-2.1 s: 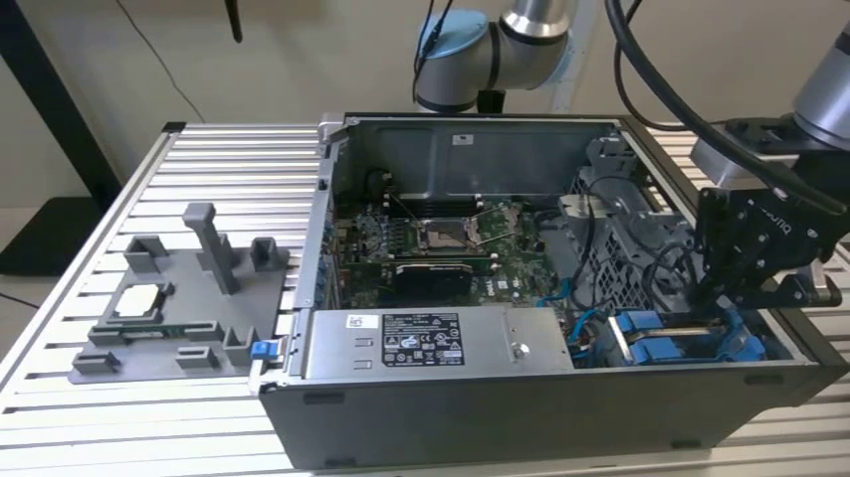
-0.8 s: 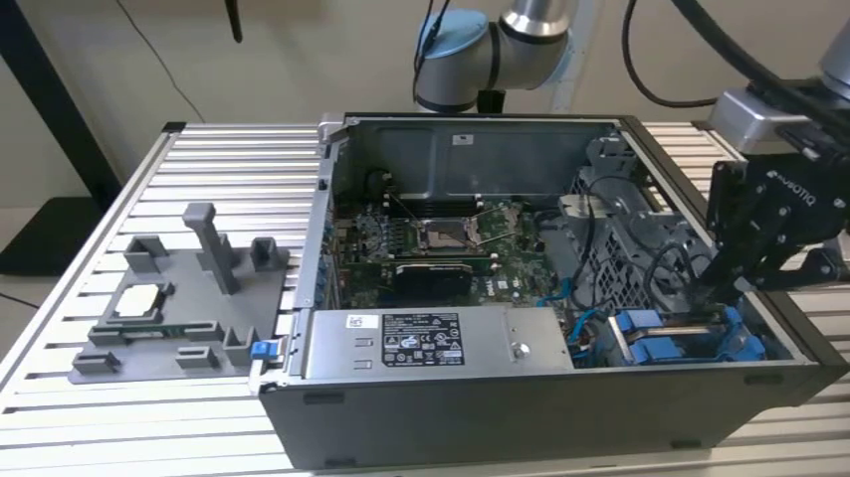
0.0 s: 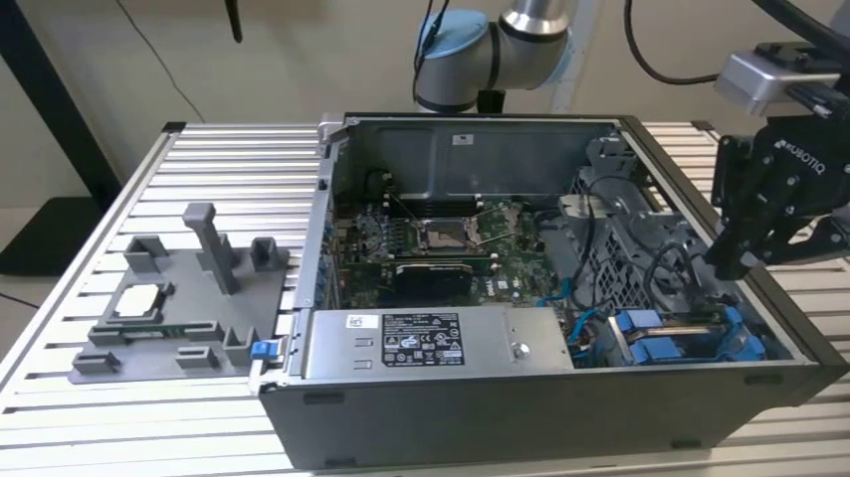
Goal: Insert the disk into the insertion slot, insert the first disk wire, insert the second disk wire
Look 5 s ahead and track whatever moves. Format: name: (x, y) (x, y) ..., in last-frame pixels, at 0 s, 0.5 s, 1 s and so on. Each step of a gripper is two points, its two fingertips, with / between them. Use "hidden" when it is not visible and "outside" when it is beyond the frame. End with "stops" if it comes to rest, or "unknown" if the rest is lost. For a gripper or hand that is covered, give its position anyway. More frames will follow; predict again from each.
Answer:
gripper: (700, 226)/(762, 299) (700, 222)/(761, 294) (701, 220)/(762, 291) (700, 219)/(761, 289) (699, 218)/(760, 288) (700, 218)/(760, 288) (702, 219)/(763, 289) (702, 222)/(764, 293) (700, 226)/(762, 297) (722, 270)/(722, 270) (721, 269)/(721, 269)

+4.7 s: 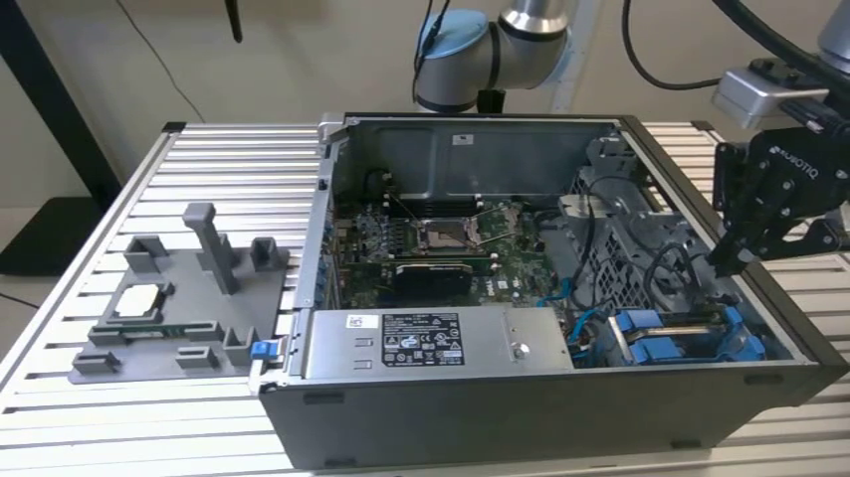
gripper: (721, 270)/(721, 270) (722, 268)/(722, 268) (722, 260)/(722, 260) (706, 257)/(706, 257) (682, 258)/(682, 258) (669, 267)/(669, 267) (674, 286)/(674, 286) (672, 288)/(672, 288) (672, 288)/(672, 288) (667, 289)/(667, 289) (665, 291)/(665, 291)

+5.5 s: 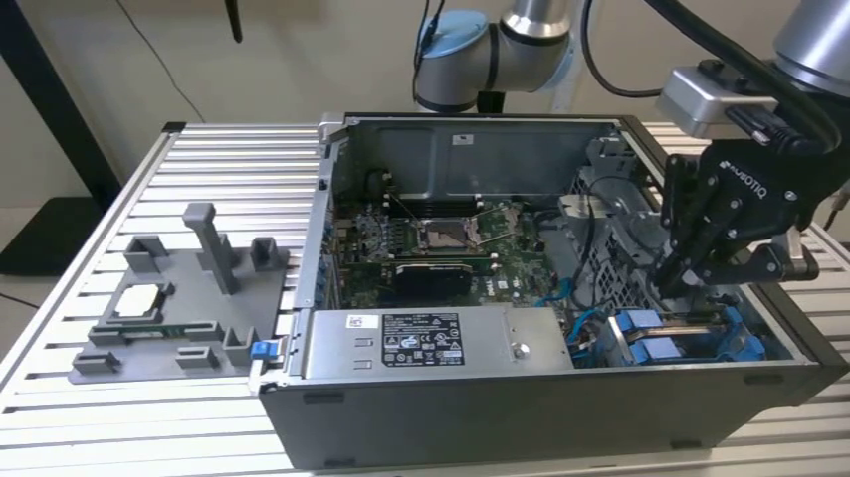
gripper: (666, 291)/(666, 291) (668, 294)/(668, 294) (674, 297)/(674, 297) (676, 300)/(676, 300) (678, 303)/(678, 303) (680, 305)/(680, 305) stops

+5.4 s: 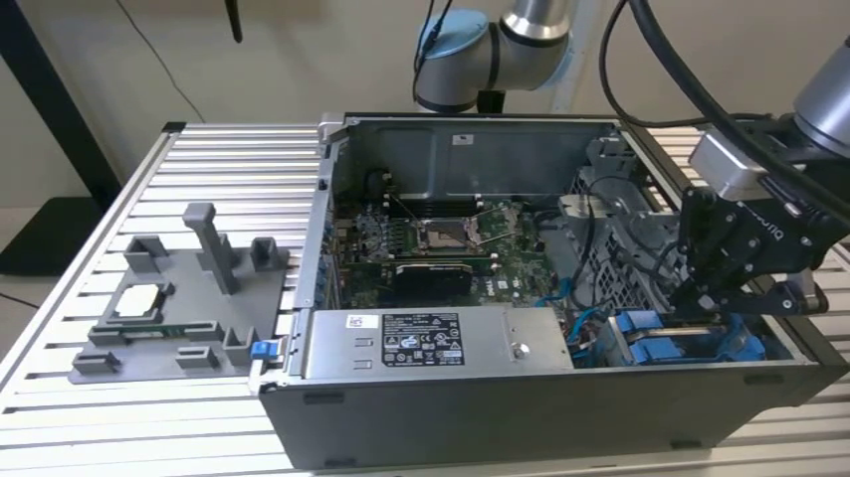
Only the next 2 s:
gripper: (682, 310)/(682, 310) (679, 314)/(679, 314) (662, 266)/(717, 347) (670, 252)/(728, 333) (676, 240)/(737, 322)

